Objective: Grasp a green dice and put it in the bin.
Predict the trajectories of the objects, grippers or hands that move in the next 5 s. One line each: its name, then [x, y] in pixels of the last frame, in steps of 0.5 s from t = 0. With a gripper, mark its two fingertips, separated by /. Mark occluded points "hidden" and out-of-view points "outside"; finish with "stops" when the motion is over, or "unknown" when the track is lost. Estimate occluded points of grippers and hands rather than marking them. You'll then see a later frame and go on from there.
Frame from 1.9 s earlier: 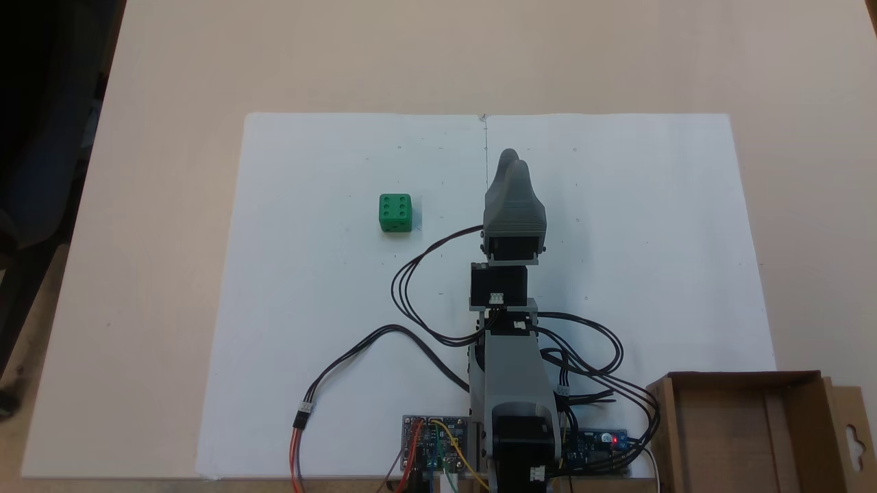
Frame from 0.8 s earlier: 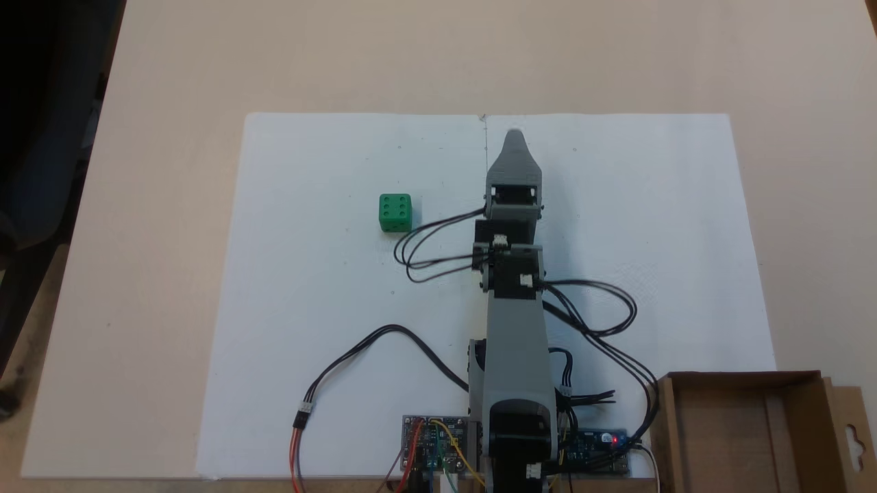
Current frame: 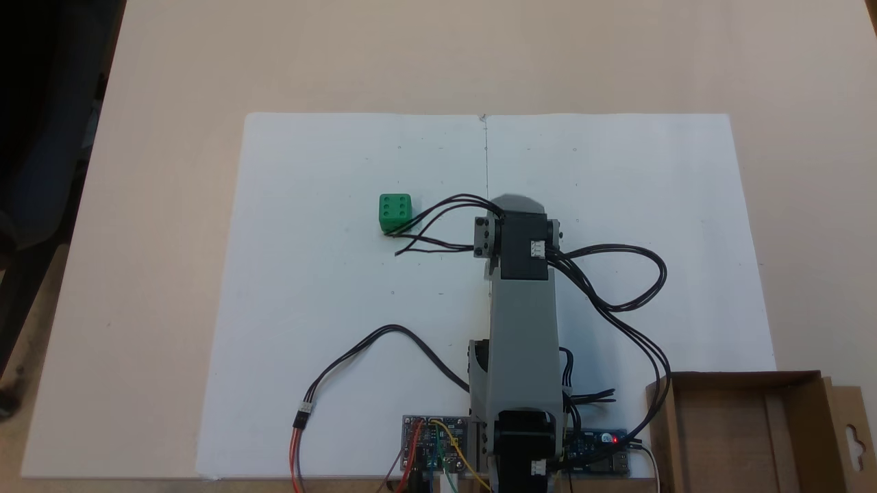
gripper: [500, 174]/[501, 225] [473, 180]/[487, 230] [400, 166]/[436, 202] [331, 171]/[378, 190] [313, 130]/[362, 152] [314, 150]/[364, 170] [321, 170]/[369, 188] [323, 174]/[370, 191] [324, 168]/[371, 186] [329, 172]/[374, 190] [333, 183]/[378, 200]

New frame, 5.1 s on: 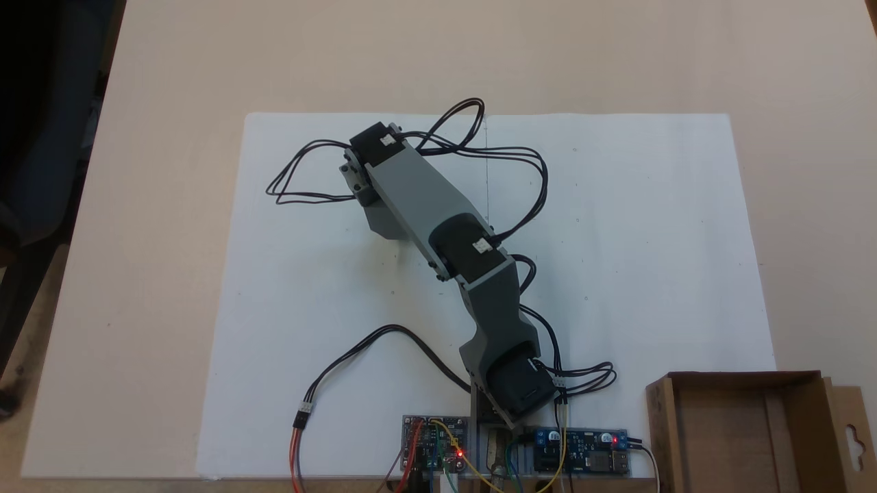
gripper: [335, 185]/[379, 203] [341, 188]/[383, 205] [351, 195]/[383, 209] [363, 203]/[384, 211] [365, 197]/[385, 206] [350, 130]/[373, 142] [348, 114]/[371, 127] [495, 73]/[502, 98] [691, 117]/[672, 138] [855, 286]/[820, 288] [868, 433]/[833, 416]

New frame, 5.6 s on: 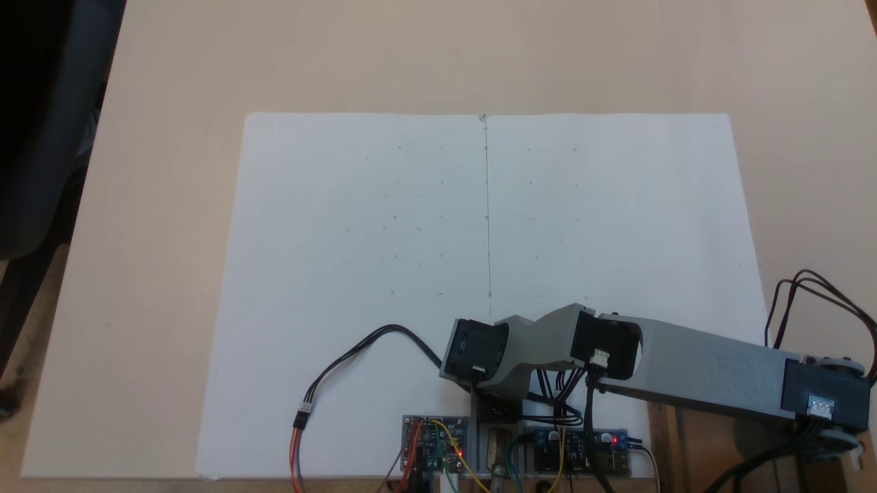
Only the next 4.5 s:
gripper: [833, 460]/[802, 438] [854, 474]/[796, 434] [875, 362]/[805, 346] [723, 99]/[683, 142] [544, 10]/[538, 67] [530, 41]/[525, 94] [506, 65]/[504, 112] [504, 101]/[501, 136] [504, 156]/[497, 187] [510, 157]/[503, 175]

